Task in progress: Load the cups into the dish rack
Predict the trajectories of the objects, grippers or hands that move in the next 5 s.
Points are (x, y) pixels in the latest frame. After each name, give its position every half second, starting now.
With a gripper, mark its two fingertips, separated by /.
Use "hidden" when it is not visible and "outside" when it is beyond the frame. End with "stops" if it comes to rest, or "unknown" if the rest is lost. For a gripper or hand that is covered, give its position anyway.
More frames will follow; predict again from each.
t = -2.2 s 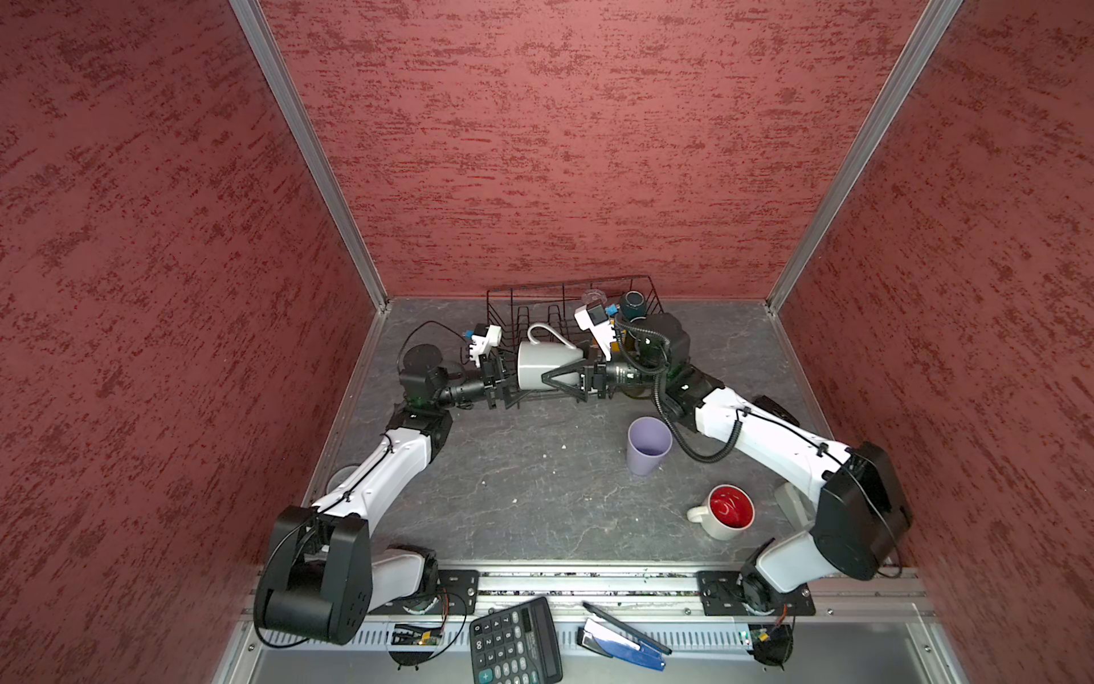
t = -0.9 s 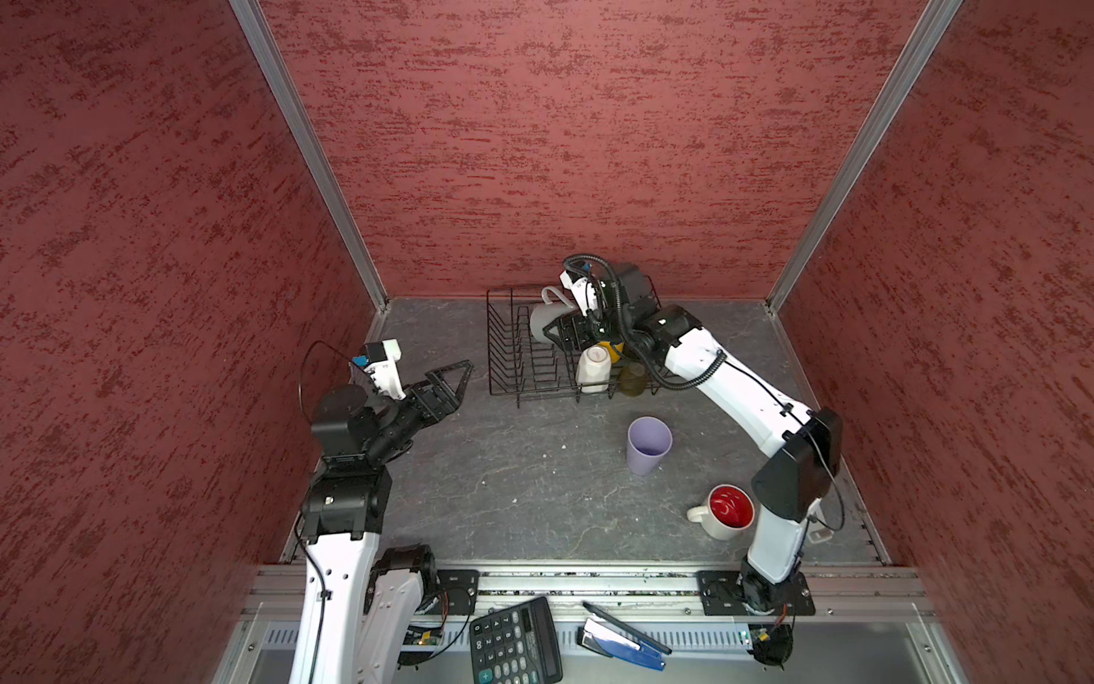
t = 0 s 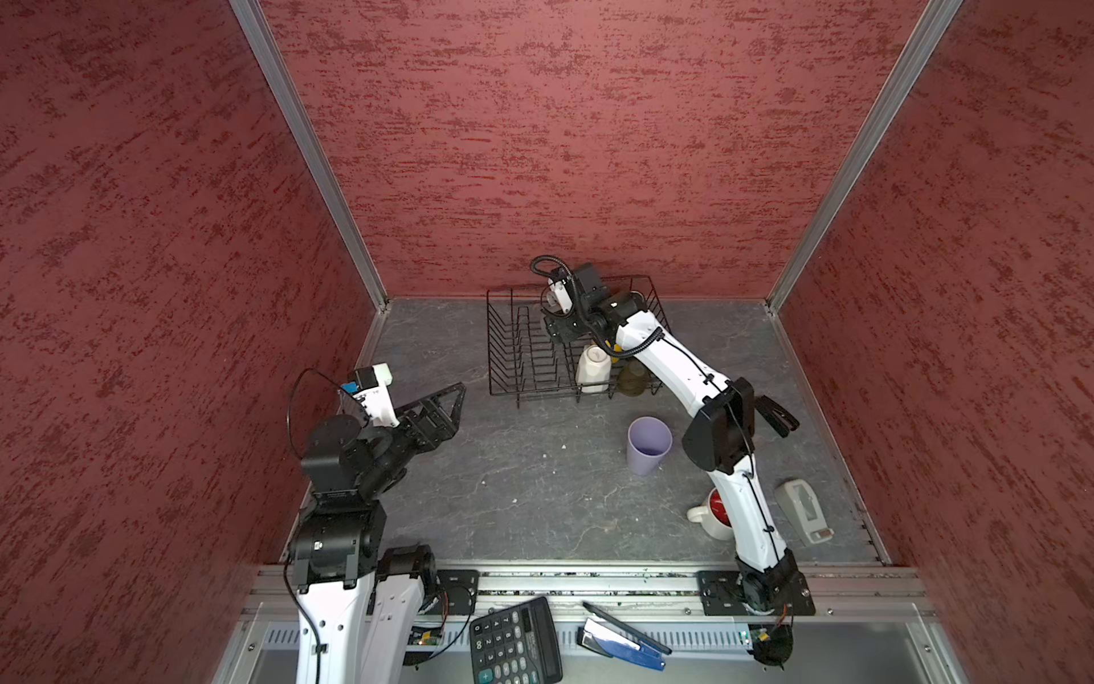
robot's left gripper: (430, 399)/(462, 386) (430, 403)/(462, 390) (430, 404)/(462, 390) (432, 406)/(462, 391) (431, 407)/(461, 392) (437, 412)/(462, 397) (493, 438)/(519, 428) (567, 430)/(604, 432) (606, 426)/(644, 433) (612, 437)/(646, 445) (622, 441)/(634, 443)
robot's right gripper: (552, 327)/(580, 314) (554, 331)/(580, 318) (553, 340)/(578, 327) (553, 340)/(577, 327) (547, 339)/(577, 323) (549, 312)/(584, 298) (617, 345)/(654, 337) (637, 345)/(674, 341) (655, 346)/(693, 343) stops

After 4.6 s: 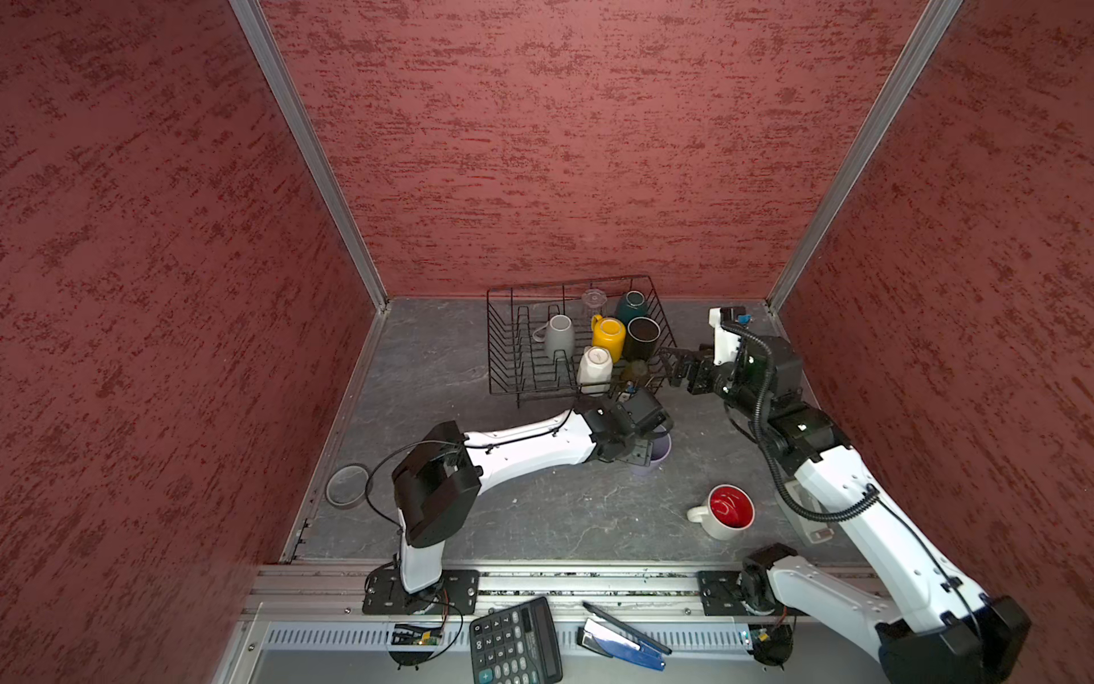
lavender plastic cup: (648, 445) (636, 448) (599, 425) (556, 391) (561, 390) (559, 389) (553, 386) (547, 381) (542, 373) (555, 335) (552, 308)
robot's left gripper: (613, 439)/(645, 447) (623, 446)/(625, 447) (582, 429)/(585, 429) (542, 396)/(543, 396) (550, 395)/(550, 394) (547, 393)/(547, 392) (544, 390)/(544, 389) (539, 388)/(539, 388) (524, 393)/(526, 384) (479, 395)/(491, 378) (443, 419)/(468, 400)
robot's right gripper: (659, 350)/(697, 348) (659, 351)/(696, 348) (651, 348)/(684, 344) (622, 361)/(629, 347) (596, 374)/(596, 357) (571, 387)/(572, 370) (558, 386)/(560, 373) (554, 385)/(555, 373) (550, 373)/(553, 361) (559, 341)/(573, 328) (552, 303)/(576, 293)

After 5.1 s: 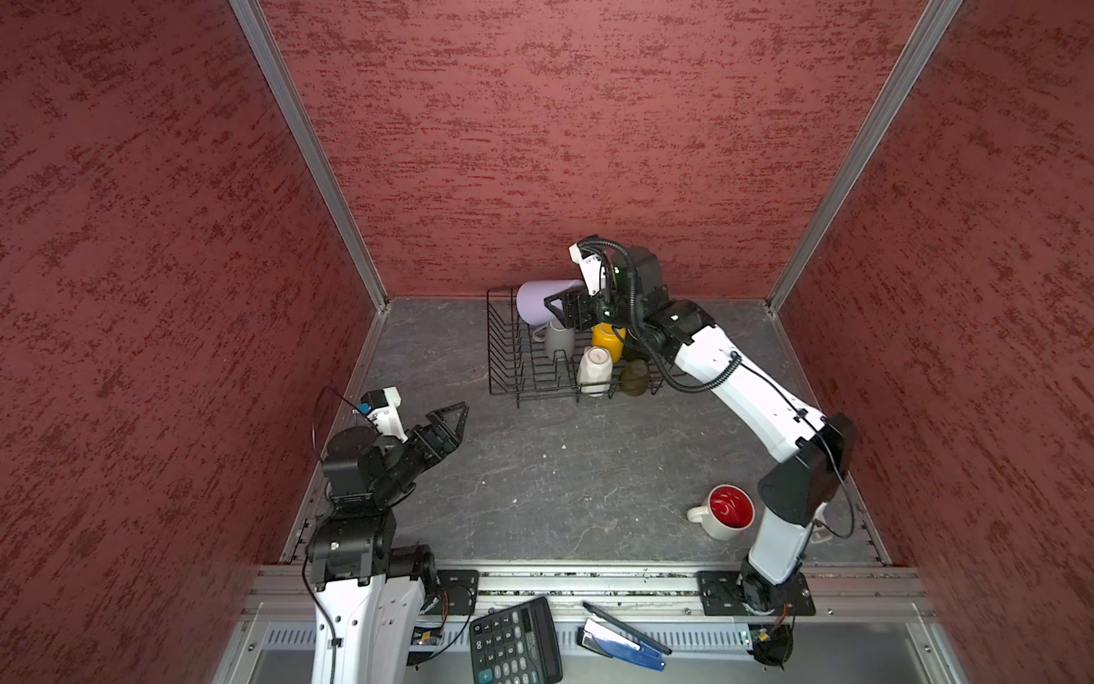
lavender plastic cup: (550, 303) (537, 308) (528, 323) (524, 331) stops
white mug with red interior: (725, 511) (725, 511) (725, 511) (725, 511) (725, 511) (725, 511) (725, 511) (725, 511) (725, 511) (719, 509) (698, 494)
robot's right gripper: (548, 301)/(573, 292) (534, 304)/(559, 294) (524, 321)/(547, 309) (521, 330)/(543, 317) (514, 336)/(540, 320) (506, 324)/(535, 309) (588, 362)/(622, 352) (676, 451)/(709, 457) (692, 485)/(724, 496) (684, 496)/(709, 505) (675, 486)/(689, 490)

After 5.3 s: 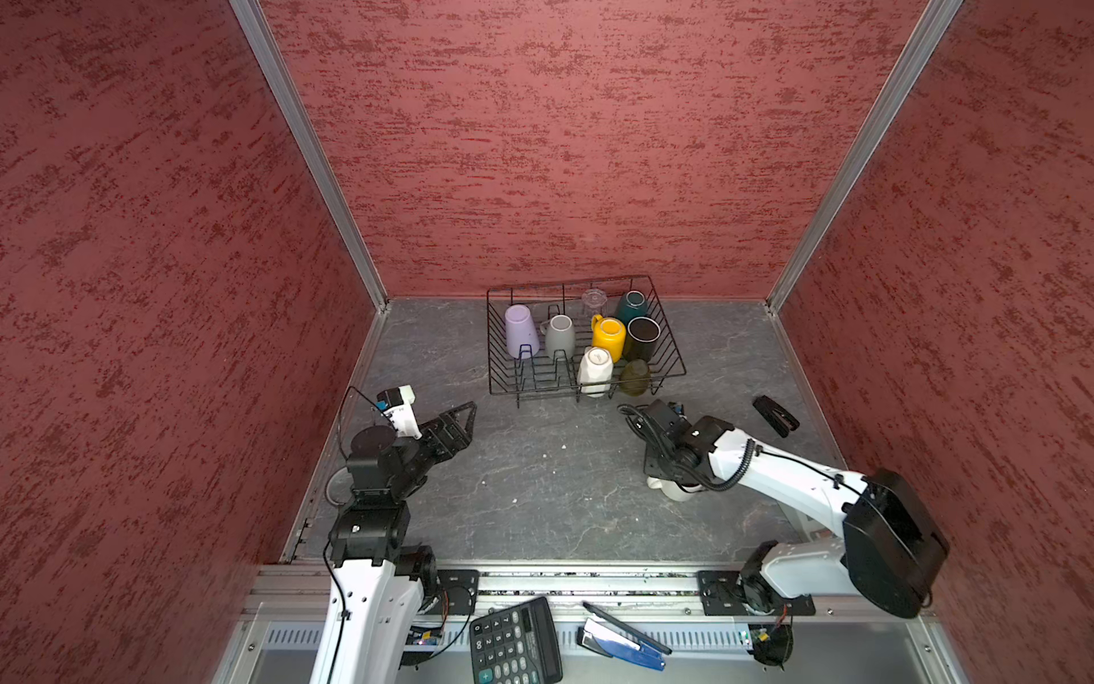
white mug with red interior: (679, 475) (653, 453) (631, 426) (600, 412) (567, 397) (539, 393) (520, 405) stops
robot's left gripper: (444, 419)/(474, 405) (445, 424)/(474, 408) (452, 422)/(475, 403) (466, 404)/(475, 387) (491, 400)/(491, 385) (517, 401)/(516, 389) (525, 400)/(523, 388) (533, 403)/(528, 394) stops
robot's right gripper: (655, 468)/(665, 470) (632, 451)/(635, 451) (612, 425)/(615, 425) (587, 393)/(590, 393) (554, 387)/(555, 385) (536, 401)/(536, 399) (520, 415)/(520, 413) (514, 416)/(514, 414) (516, 414)/(516, 412) stops

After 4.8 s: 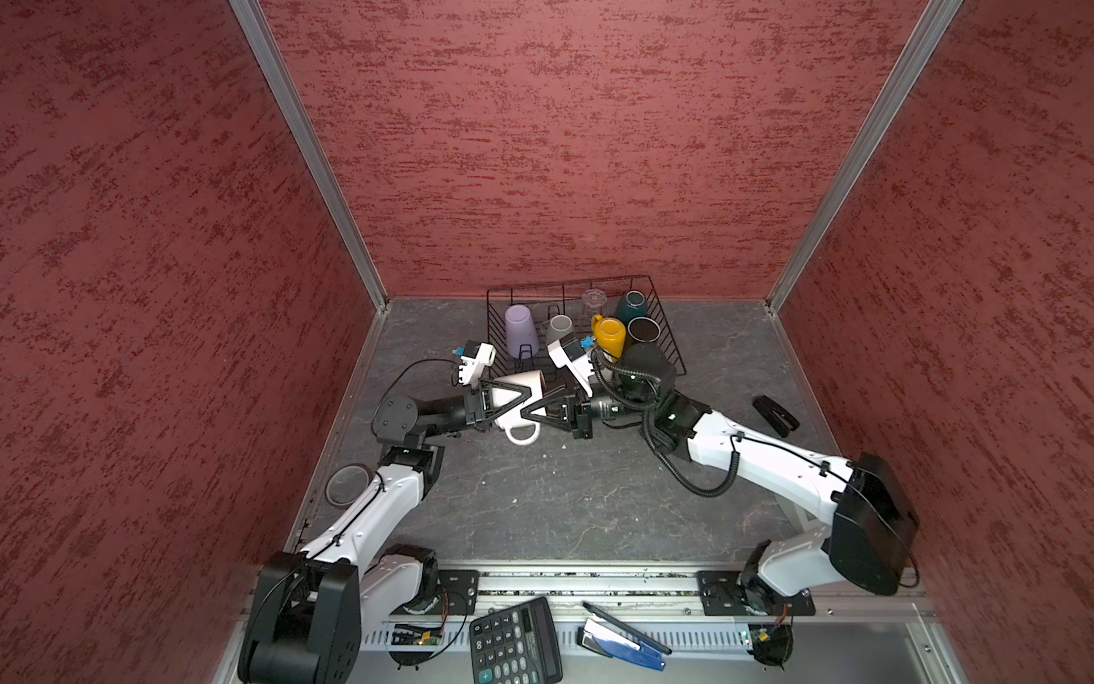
white mug with red interior: (520, 402) (522, 401) (521, 398) (515, 388) (511, 371) (512, 358) (523, 349) (530, 347) (531, 356) stops
robot's left gripper: (537, 403)/(530, 394) (538, 403)/(532, 394) (537, 404)/(534, 392) (525, 390)/(527, 377) (503, 378)/(520, 357) (502, 368)/(524, 340) (512, 360)/(535, 331) (518, 360)/(541, 331) (520, 371)/(542, 344) stops
robot's right gripper: (522, 410)/(522, 408) (525, 409)/(524, 407) (525, 407)/(526, 398) (542, 388)/(555, 367) (585, 367)/(611, 355) (607, 360)/(634, 352) (615, 360)/(643, 351) (612, 369)/(638, 362) stops

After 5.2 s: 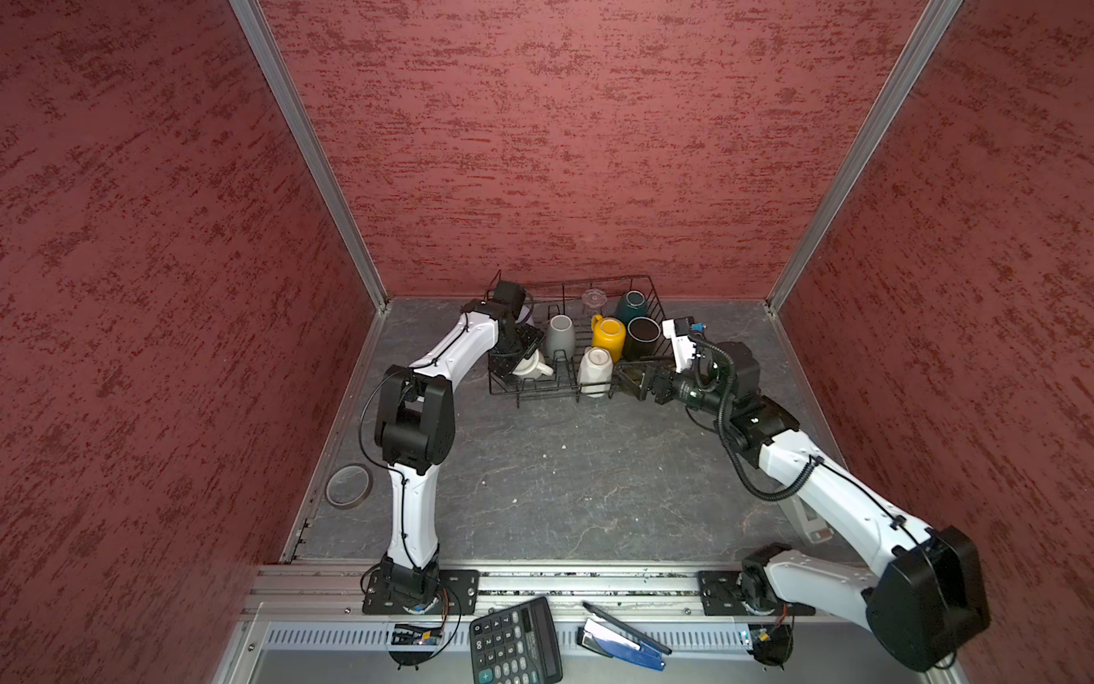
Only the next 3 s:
robot's left gripper: (518, 378)/(540, 348) (517, 380)/(541, 347) (474, 338)/(506, 309) (424, 395)/(469, 387) (403, 414)/(444, 401) (415, 400)/(455, 392) (415, 381)/(456, 373)
robot's right gripper: (615, 367)/(639, 361) (615, 368)/(639, 362) (631, 358)/(663, 352) (714, 370)/(754, 380) (727, 390)/(768, 401) (714, 395)/(753, 401) (706, 384)/(746, 385)

